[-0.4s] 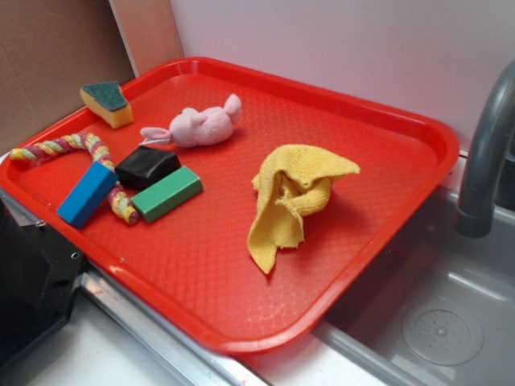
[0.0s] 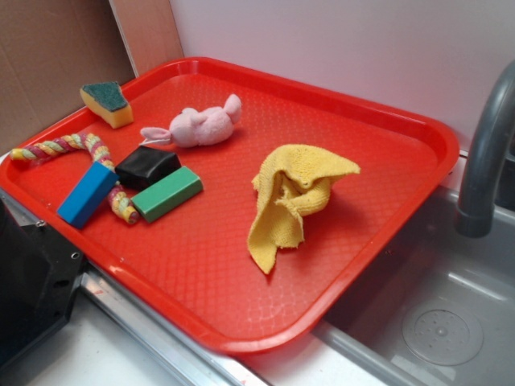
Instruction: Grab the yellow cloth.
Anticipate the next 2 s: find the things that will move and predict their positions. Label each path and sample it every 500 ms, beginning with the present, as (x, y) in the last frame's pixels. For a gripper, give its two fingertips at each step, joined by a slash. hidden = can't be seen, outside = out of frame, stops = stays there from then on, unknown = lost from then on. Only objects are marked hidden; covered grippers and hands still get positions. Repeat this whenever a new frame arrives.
yellow cloth: (293, 193) (293, 193) (306, 192) (340, 190) (360, 188)
robot's right gripper: outside (96, 92)/(136, 116) (266, 177)/(312, 199) (323, 185)/(358, 220) (326, 191)/(342, 208)

